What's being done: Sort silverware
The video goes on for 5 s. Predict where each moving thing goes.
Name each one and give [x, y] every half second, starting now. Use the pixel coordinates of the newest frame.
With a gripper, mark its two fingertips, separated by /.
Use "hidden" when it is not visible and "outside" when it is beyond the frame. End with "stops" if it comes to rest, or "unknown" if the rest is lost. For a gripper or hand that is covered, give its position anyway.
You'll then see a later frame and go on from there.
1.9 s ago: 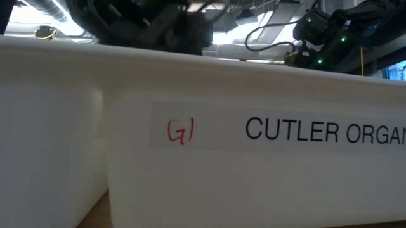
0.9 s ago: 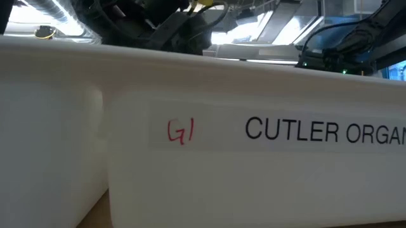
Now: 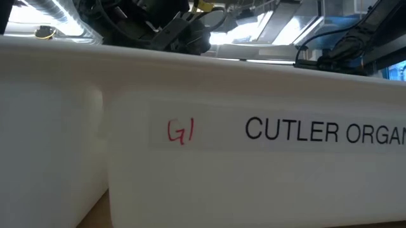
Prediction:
white cutlery organizer: [203, 138] [203, 138] [203, 138] [203, 138] [203, 138] [203, 138] [203, 138] [203, 138] [203, 138] [199, 138] [203, 115]
left gripper: [200, 117]/[171, 118] [189, 108]/[163, 109] [179, 99]/[155, 100] [170, 104]/[145, 105] [163, 112]/[138, 113] [160, 115]/[135, 115] [160, 115]/[134, 115] [160, 115]/[134, 115] [160, 115]/[134, 115] [166, 113]/[141, 113] outside
right gripper: [308, 142]/[314, 143] [294, 132]/[301, 133] [281, 121]/[289, 123] [274, 115]/[282, 116] [275, 122]/[285, 123] [271, 131]/[280, 132] [267, 127]/[279, 128] [264, 119]/[279, 121] [257, 130]/[273, 132] [254, 134]/[270, 136] outside

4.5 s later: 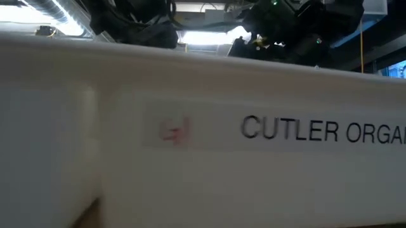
white cutlery organizer: [199, 138] [203, 115] [203, 124] [203, 132] stops
left gripper: [166, 113]/[141, 113] outside outside [165, 114]/[143, 114] [168, 111]/[145, 111] [172, 107]/[147, 107] [174, 104]/[149, 104] outside outside outside outside
right gripper: [254, 134]/[270, 136] outside outside [251, 127]/[270, 128] [253, 119]/[273, 121] [255, 110]/[277, 112] [263, 93]/[283, 94] [279, 64]/[291, 63] [296, 49]/[305, 47] [320, 89]/[339, 90] [330, 104]/[352, 108]

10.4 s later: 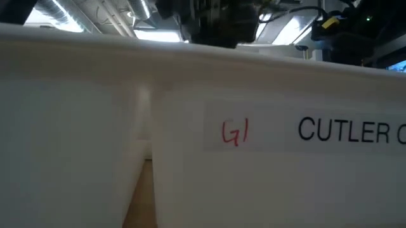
left gripper: [222, 101]/[213, 101] [232, 113]/[222, 113] [239, 123]/[226, 123] [235, 117]/[214, 117] [232, 117]/[206, 117] [224, 117]/[199, 117] [196, 106]/[171, 106] [179, 100]/[154, 100] [176, 97]/[151, 97] [180, 96]/[155, 96] [198, 98]/[173, 98]
right gripper: [330, 108]/[352, 111] [330, 111]/[352, 114] [333, 118]/[355, 120] [342, 131]/[364, 133] [346, 136]/[368, 138] stops

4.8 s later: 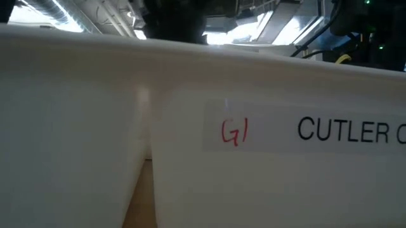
left gripper: [189, 98]/[164, 98] [213, 98]/[187, 98] [206, 103]/[180, 103] [201, 112]/[178, 112] [198, 120]/[176, 120] [195, 125]/[174, 125] [191, 130]/[173, 130] [187, 134]/[176, 134] [188, 130]/[178, 130] [189, 126]/[181, 126] [190, 122]/[184, 122]
right gripper: [346, 136]/[368, 138] [349, 136]/[371, 138] [367, 132]/[389, 134] outside outside outside outside outside outside outside outside

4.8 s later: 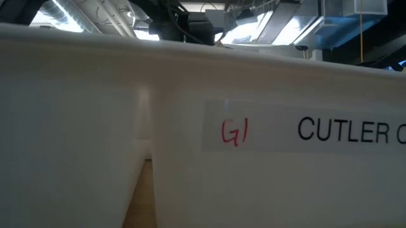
left gripper: [189, 124]/[183, 124] [192, 119]/[185, 119] [200, 109]/[193, 109] [252, 88]/[244, 91] [277, 75]/[267, 80] [248, 95]/[230, 100] [243, 98]/[224, 103] stops

